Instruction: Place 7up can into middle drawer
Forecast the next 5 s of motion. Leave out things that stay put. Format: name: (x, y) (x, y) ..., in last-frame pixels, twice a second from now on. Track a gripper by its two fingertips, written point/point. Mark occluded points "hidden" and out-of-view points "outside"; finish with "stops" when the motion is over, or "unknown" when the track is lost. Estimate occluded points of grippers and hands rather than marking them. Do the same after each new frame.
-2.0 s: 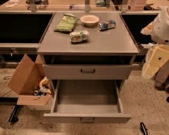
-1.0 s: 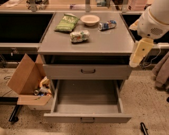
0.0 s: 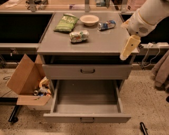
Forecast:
robot gripper: (123, 58)/(121, 26) (116, 51)/(116, 22) (112, 47)/(113, 20) (108, 45)/(110, 20) (101, 44)/(105, 20) (95, 43)/(101, 20) (93, 44)/(98, 21) (89, 43)/(93, 21) (84, 44)/(86, 22) (81, 44)/(83, 24) (78, 44)/(78, 29)

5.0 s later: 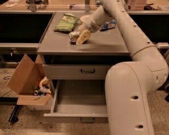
crushed 7up can: (79, 37) (75, 39) (73, 39) (74, 38) (78, 34) (84, 29) (86, 28) (90, 30) (97, 34) (103, 42) (107, 51)
robot gripper: (78, 44)/(78, 29) (74, 44)/(74, 34) (72, 44)/(72, 34) (73, 42)/(73, 33) (77, 38)/(78, 28) (82, 34)/(84, 23) (84, 33)/(86, 22) (89, 36)/(91, 24) (96, 40)/(98, 27) (102, 48)/(103, 36) (105, 56)/(107, 45)

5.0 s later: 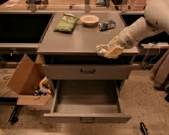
crushed 7up can: (107, 51) (110, 53) (116, 56) (120, 63) (123, 69) (123, 78) (119, 92) (116, 97) (111, 99) (106, 99) (103, 100)
robot gripper: (105, 56)/(107, 45) (107, 58)/(109, 47) (114, 61)/(116, 50) (117, 67)/(119, 57) (120, 74)/(123, 64) (121, 83)/(123, 73) (117, 96)/(118, 87) (114, 101)/(116, 92) (109, 103)/(111, 94) (105, 103)/(106, 94) (102, 104)/(103, 95)

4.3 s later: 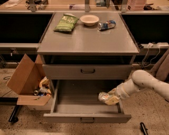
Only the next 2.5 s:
crushed 7up can: (107, 99) (104, 99) (101, 100) (99, 101) (98, 103) (98, 106)
robot gripper: (106, 103)/(107, 94) (103, 104)/(104, 95) (100, 104)/(101, 96) (98, 105)/(99, 96) (97, 107)/(99, 97) (97, 108)/(99, 97)

